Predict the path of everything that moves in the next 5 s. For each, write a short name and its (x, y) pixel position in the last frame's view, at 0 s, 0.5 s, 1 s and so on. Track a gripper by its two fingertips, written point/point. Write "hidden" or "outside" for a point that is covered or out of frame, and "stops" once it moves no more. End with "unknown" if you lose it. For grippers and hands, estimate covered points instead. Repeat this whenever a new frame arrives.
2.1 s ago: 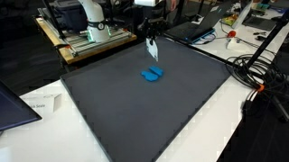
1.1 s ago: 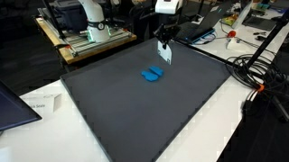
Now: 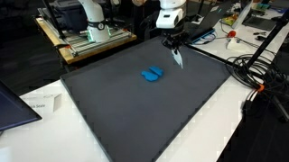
white dough scraper: (177, 58) (173, 62) (169, 65) (166, 67) (166, 67) (166, 67) (165, 64) (163, 57) (158, 50) (152, 51) (146, 53)
gripper: (176, 54)/(177, 53) (171, 57)/(171, 57) (167, 61)/(167, 60) (164, 62)/(164, 62) (164, 63)/(164, 62) (162, 63)/(163, 63) (162, 61)/(162, 60) (163, 53)/(163, 53) (159, 46)/(159, 46) (154, 45)/(154, 46) (149, 50)/(149, 50)

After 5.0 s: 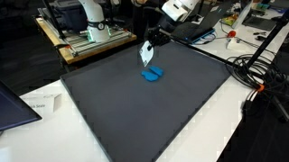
white dough scraper: (146, 53) (142, 56) (140, 58) (142, 58) (147, 58) (150, 57) (146, 57) (143, 57) (145, 59) (150, 60) (154, 62)
gripper: (149, 50)/(149, 50) (144, 55)/(145, 55) (143, 55)/(144, 56) (144, 57)/(144, 57) (151, 55)/(152, 56) (156, 56)/(157, 56) (150, 54)/(150, 54) (146, 54)/(146, 54) (146, 54)/(147, 54) (153, 57)/(154, 57) (155, 58)/(156, 58)

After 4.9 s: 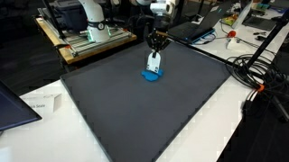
white dough scraper: (154, 62) (156, 62) (158, 60) (160, 59) (161, 60) (161, 63) (161, 63) (162, 63) (163, 60) (166, 57) (165, 58)
gripper: (155, 58)/(156, 58) (156, 58)/(157, 58) (159, 56)/(160, 56) (161, 55)/(161, 55) (161, 56)/(162, 56) (160, 59)/(161, 59) (161, 59)/(161, 59) (160, 59)/(161, 59) (162, 56)/(162, 56) (166, 52)/(166, 52) (163, 54)/(164, 53)

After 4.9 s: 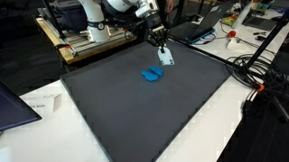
white dough scraper: (166, 57) (163, 62) (168, 59) (169, 58) (168, 58) (166, 53) (162, 51) (158, 54) (156, 57) (157, 60) (158, 63)
gripper: (164, 53)/(165, 52) (161, 59)/(161, 59) (166, 55)/(167, 55) (168, 54)/(168, 54) (167, 55)/(167, 54) (167, 49)/(167, 49) (161, 47)/(161, 47) (157, 51)/(158, 51) (156, 54)/(156, 53) (157, 57)/(157, 57) (159, 60)/(159, 60)

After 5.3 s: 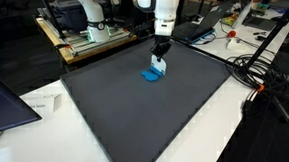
white dough scraper: (158, 65) (159, 66) (160, 67) (164, 70) (165, 71) (163, 69) (160, 67) (154, 63) (148, 57) (144, 52) (146, 47)
gripper: (159, 62)/(159, 61) (160, 63)/(160, 63) (160, 64)/(161, 64) (165, 68)/(166, 67) (166, 69)/(166, 68) (166, 67)/(166, 67) (162, 63)/(162, 63) (156, 60)/(156, 59) (147, 57)/(147, 57) (145, 48)/(145, 48) (147, 42)/(147, 42)

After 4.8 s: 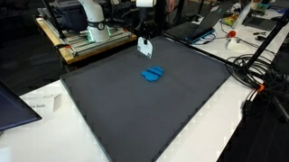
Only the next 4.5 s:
white dough scraper: (145, 47) (147, 47) (152, 53) (154, 57) (152, 55) (151, 51) (153, 48) (157, 48) (163, 51) (170, 51)
gripper: (146, 44)/(147, 44) (149, 43)/(150, 43) (155, 50)/(155, 50) (158, 54)/(158, 54) (156, 52)/(156, 53) (155, 47)/(155, 48) (157, 47)/(157, 48) (161, 45)/(161, 45) (166, 50)/(166, 50) (174, 49)/(174, 49)

